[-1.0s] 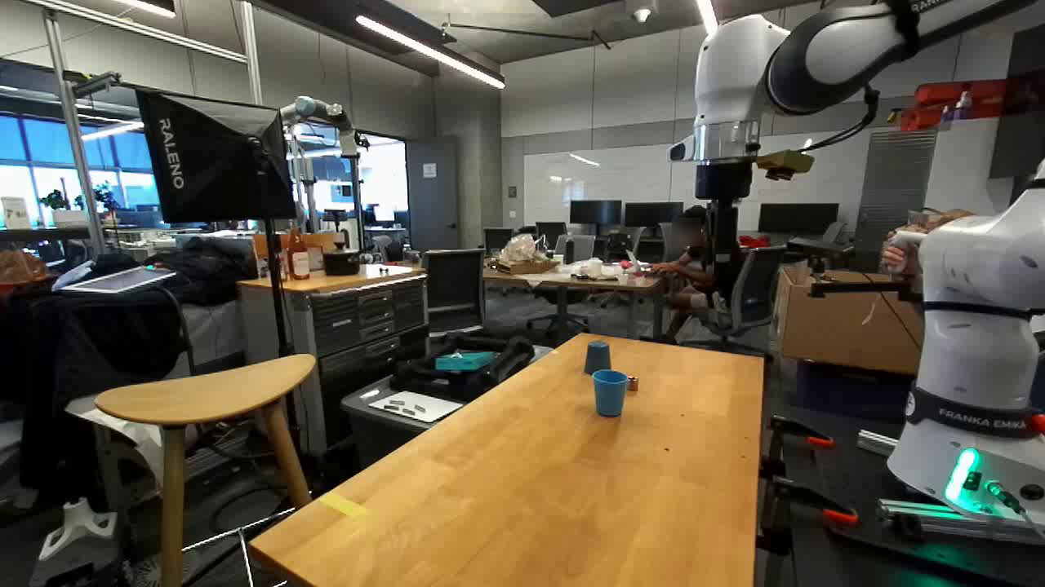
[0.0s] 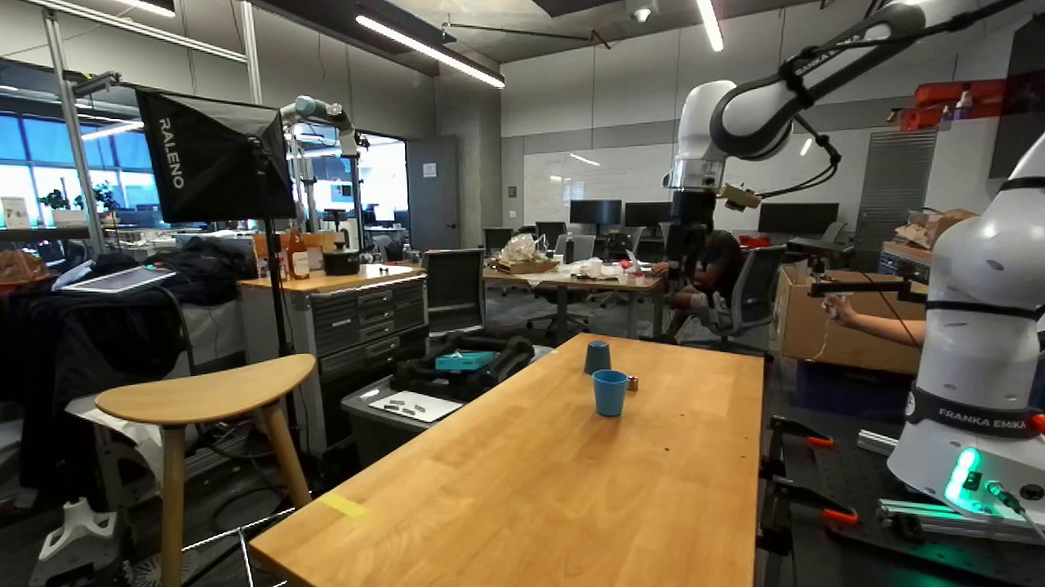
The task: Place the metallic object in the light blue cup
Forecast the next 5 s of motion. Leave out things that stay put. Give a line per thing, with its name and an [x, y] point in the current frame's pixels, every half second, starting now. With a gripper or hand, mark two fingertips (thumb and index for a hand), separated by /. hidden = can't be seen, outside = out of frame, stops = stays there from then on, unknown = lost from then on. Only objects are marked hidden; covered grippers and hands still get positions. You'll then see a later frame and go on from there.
small metallic object: [632, 383] [632, 383] [632, 383] [632, 383] [632, 383] [631, 383] [622, 376] [612, 366] [602, 357] [603, 351] [606, 346]
human hand: [836, 297]/[823, 305] [876, 256]/[863, 265] [834, 300]/[821, 307] [839, 329]/[826, 334] [841, 337]/[826, 342] [848, 324]/[833, 329] [842, 315]/[828, 320] [833, 307]/[820, 313] [824, 299]/[813, 306] [834, 280]/[822, 287] [847, 259]/[834, 267]
gripper: [688, 276]/[674, 281] [689, 285]/[670, 289] [677, 320]/[648, 326] [650, 348]/[619, 353] [647, 376]/[616, 381] [637, 386]/[620, 389] [634, 379]/[623, 380] [610, 339]/[598, 339] [607, 357]/[596, 358] [615, 378]/[603, 379] [616, 379]/[602, 381]

